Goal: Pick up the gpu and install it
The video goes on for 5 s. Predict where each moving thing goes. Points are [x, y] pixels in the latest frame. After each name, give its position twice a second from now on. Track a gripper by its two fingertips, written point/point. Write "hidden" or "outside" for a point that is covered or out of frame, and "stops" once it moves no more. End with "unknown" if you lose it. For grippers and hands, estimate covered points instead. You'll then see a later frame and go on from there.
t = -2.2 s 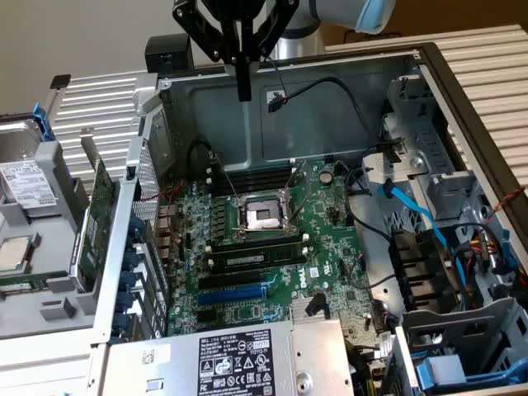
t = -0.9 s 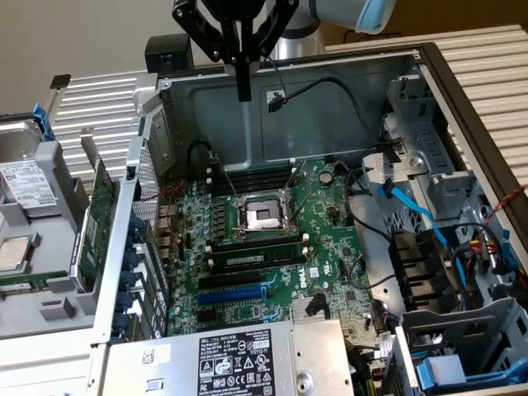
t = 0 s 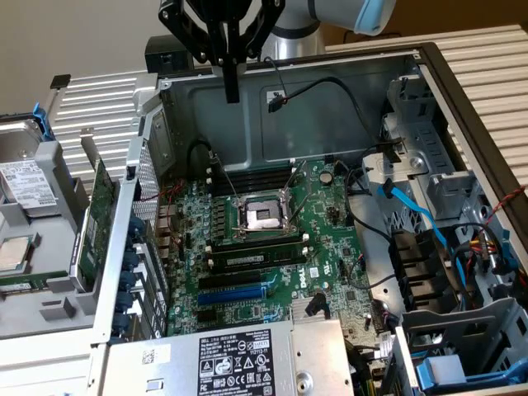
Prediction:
black two-finger gripper: [230, 102]/[237, 101] [222, 103]/[229, 102] [214, 103]/[220, 102] [198, 105]/[205, 104] [180, 107]/[187, 106] [162, 109]/[168, 108] [142, 111]/[148, 110] [121, 113]/[128, 112] [101, 115]/[108, 114] [81, 118]/[88, 117] [61, 120]/[68, 120]

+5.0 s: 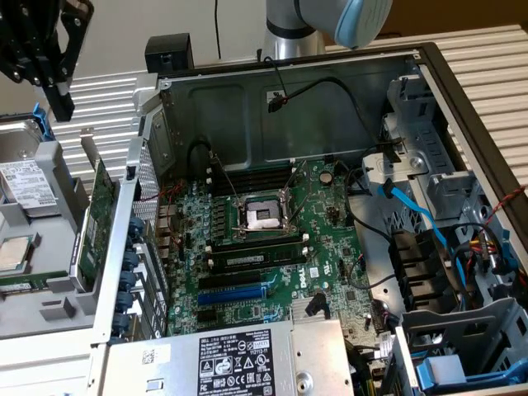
black two-finger gripper: [61, 120]/[68, 120] [51, 126]/[58, 125] [42, 131]/[49, 129] [34, 135]/[41, 133] [26, 139]/[33, 137] [30, 144]/[37, 142] [31, 146]/[37, 144] stops

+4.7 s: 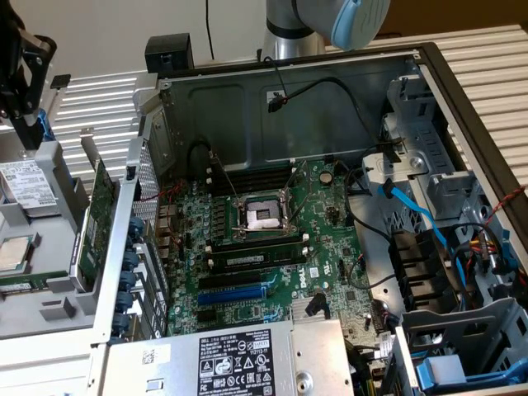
black two-finger gripper: [29, 149]/[35, 148] [29, 149]/[35, 148] [29, 149]/[35, 148] [28, 149]/[35, 148] [31, 156]/[38, 154] [35, 162]/[41, 161] [37, 168]/[45, 167] [39, 173]/[50, 171] [40, 178]/[56, 175] [41, 183]/[62, 179] [42, 189]/[67, 183]

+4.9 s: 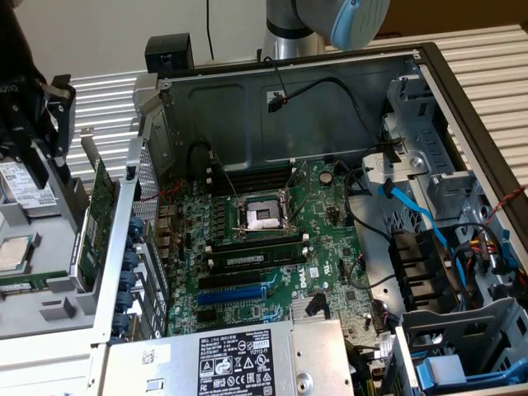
black two-finger gripper: [42, 187]/[66, 182] [42, 193]/[72, 188] [44, 199]/[77, 193] [47, 204]/[80, 199] [51, 210]/[83, 204] [54, 215]/[86, 209] [57, 219]/[88, 214] [59, 224]/[90, 219] [62, 228]/[92, 223] [64, 231]/[94, 227] [66, 233]/[96, 228]

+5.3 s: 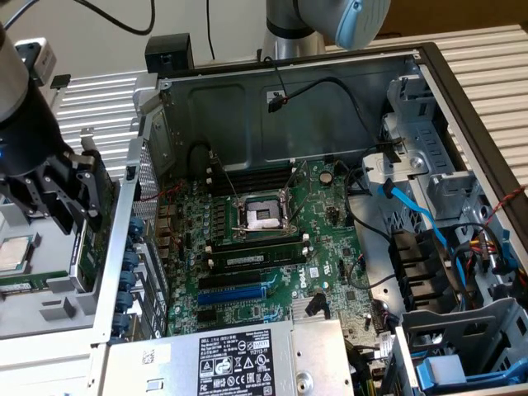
black two-finger gripper: [68, 233]/[97, 229] [70, 236]/[98, 231] [72, 237]/[99, 233] [73, 238]/[101, 234] [73, 238]/[101, 234] [75, 238]/[99, 235] stops

